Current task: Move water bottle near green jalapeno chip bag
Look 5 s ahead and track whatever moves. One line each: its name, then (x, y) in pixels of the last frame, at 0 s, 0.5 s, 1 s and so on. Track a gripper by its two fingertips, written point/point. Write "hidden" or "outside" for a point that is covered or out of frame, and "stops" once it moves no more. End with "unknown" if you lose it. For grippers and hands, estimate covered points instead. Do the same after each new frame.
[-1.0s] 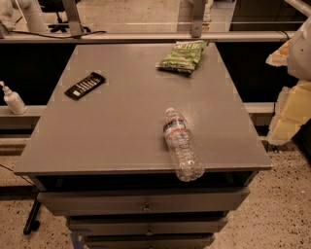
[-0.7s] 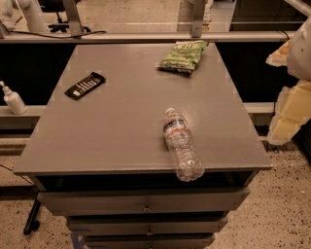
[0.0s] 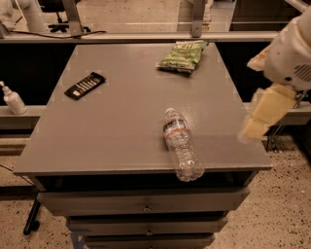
clear plastic water bottle: (182, 145) (182, 145) (182, 145) (183, 145) (186, 145) (194, 138) (212, 116) (222, 98) (221, 91) (222, 82) (219, 67)
robot gripper with yellow fingers: (243, 139)/(249, 65) (195, 145)/(221, 82) (166, 147)/(199, 95) (153, 149)/(185, 107) (161, 150)/(184, 123) (174, 143)/(188, 126) (194, 122)/(205, 105) (205, 105)/(216, 87) (205, 99)/(215, 80) (207, 91)/(216, 71) (204, 76)/(213, 55)

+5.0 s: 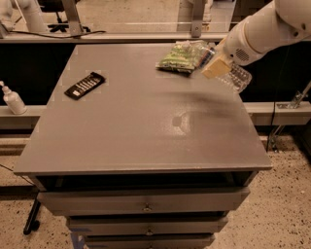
clear plastic water bottle: (219, 67) (203, 61) (188, 59) (180, 64) (176, 69) (178, 77) (180, 81) (180, 79) (180, 80) stops
robot gripper with yellow fingers: (204, 76)/(213, 55) (192, 71)/(199, 47) (179, 71)/(185, 44) (172, 75)/(175, 48) (170, 80)/(172, 53) (170, 91)/(172, 50) (174, 98)/(173, 43) (175, 96)/(176, 41) (179, 94)/(182, 40) (187, 93)/(195, 40) (195, 93)/(207, 40)

